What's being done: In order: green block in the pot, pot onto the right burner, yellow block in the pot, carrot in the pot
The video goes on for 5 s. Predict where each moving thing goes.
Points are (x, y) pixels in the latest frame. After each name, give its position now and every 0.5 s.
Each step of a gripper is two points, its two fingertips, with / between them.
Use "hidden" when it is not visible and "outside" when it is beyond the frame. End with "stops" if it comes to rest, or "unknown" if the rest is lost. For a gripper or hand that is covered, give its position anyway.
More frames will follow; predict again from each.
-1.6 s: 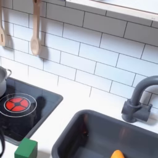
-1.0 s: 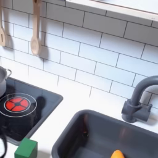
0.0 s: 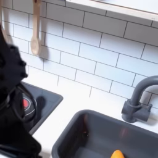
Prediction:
gripper: outside (3, 149)/outside (13, 136)/(43, 147) (12, 128)/(41, 137) (13, 126)/(40, 135) (16, 125)/(43, 133) (18, 132)/(43, 139) (23, 137)/(47, 145) (22, 142)/(46, 150) (16, 141)/(40, 149) (14, 142)/(38, 150)

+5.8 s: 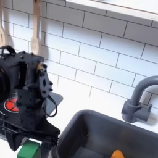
green block: (28, 153) (28, 153) (27, 154) (24, 154) (24, 148) (20, 124) (18, 107) (18, 94) (14, 83) (9, 80) hidden
gripper: (19, 144)/(43, 151) (18, 152)/outside (19, 155)/outside (21, 156)/outside (22, 146)/(34, 150) (18, 120)/(31, 123) (15, 104)/(27, 106) (16, 91)/(28, 93) (13, 80)/(25, 81) (7, 76)/(19, 77) outside/(11, 64)

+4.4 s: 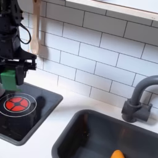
gripper: (8, 76)/(20, 77) outside/(12, 66) outside/(3, 60) outside outside outside outside outside outside outside outside

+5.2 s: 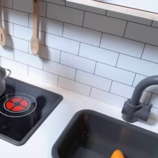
silver metal pot: (2, 81) (2, 81) (2, 81) (2, 81) (2, 81) (2, 81) (2, 81) (2, 83) (2, 86) (4, 90) (7, 93)
gripper: outside outside outside/(5, 64) outside/(14, 67) outside/(16, 71) outside/(15, 85) outside/(14, 87) outside/(10, 87) (5, 88)/(6, 88) (17, 88)/(17, 88) (24, 91)/(25, 91)

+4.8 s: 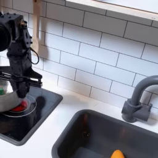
green block: (1, 92) (2, 94) (5, 98) (6, 101) stops
silver metal pot: (6, 92) (8, 94) (11, 97) (14, 100) stops
gripper: (23, 90)/(23, 90) (26, 92)/(26, 92) (32, 96)/(33, 97) (33, 99)/(38, 100) (24, 91)/(43, 95) (22, 88)/(42, 94) (22, 88)/(42, 94) (28, 93)/(51, 98) (7, 104)/(36, 106) outside/(16, 108) outside/(6, 103)

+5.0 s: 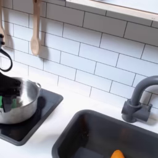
gripper: outside/(6, 103) outside outside outside outside outside outside outside outside outside outside

